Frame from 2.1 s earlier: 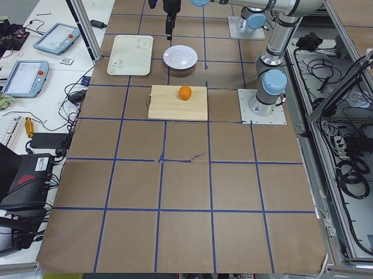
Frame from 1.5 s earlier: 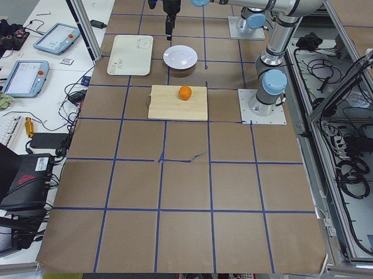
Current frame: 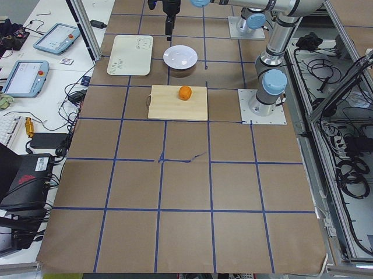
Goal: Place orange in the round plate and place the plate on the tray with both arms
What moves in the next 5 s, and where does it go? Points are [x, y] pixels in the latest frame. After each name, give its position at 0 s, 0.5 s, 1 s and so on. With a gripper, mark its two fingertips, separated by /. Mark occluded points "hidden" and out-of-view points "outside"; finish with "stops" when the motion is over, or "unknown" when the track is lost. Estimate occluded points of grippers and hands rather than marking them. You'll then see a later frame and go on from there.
orange: [185, 93] [185, 93] [185, 93] [185, 93] [185, 93] [185, 93] [184, 91] [182, 87] [180, 74] [178, 58] [177, 54]
robot's left gripper: [170, 42]/[172, 31] [170, 42]/[172, 31] [170, 42]/[172, 31] [169, 47]/[171, 36] [174, 69]/[175, 57] [184, 86]/[186, 75] [184, 97]/[187, 86] [182, 97]/[184, 88] [178, 77]/[178, 69] [179, 60]/[178, 51] [178, 59]/[176, 49]

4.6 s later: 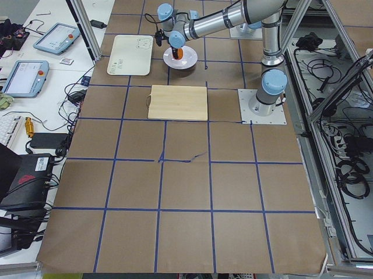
robot's left gripper: [178, 58]/[177, 50] [177, 59]/[176, 48] [167, 52]/[166, 41] [165, 38]/[165, 26] [166, 36]/[165, 24] [168, 38]/[168, 26] stops
robot's right gripper: outside outside outside outside outside [173, 21]/[174, 16] [177, 38]/[179, 36] [177, 45]/[179, 44] [180, 49]/[182, 47] [182, 52]/[183, 51] [181, 54]/[182, 53]

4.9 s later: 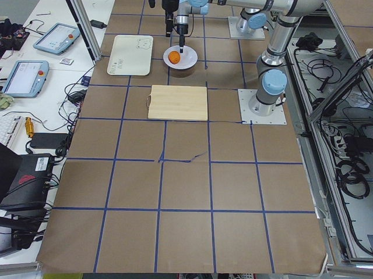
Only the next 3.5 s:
orange: [174, 58] [169, 54] [163, 51] [153, 51] [142, 51] [131, 52] stops
white round plate: [180, 57] [175, 54] [170, 51] [160, 51] [148, 51] [137, 51] stops
robot's right gripper: [182, 54]/[183, 52] [181, 54]/[181, 54] [174, 50]/[174, 50] [155, 41]/[155, 41] [141, 46]/[141, 46] [140, 49]/[141, 48] [135, 43]/[138, 40] [138, 20]/[139, 13]

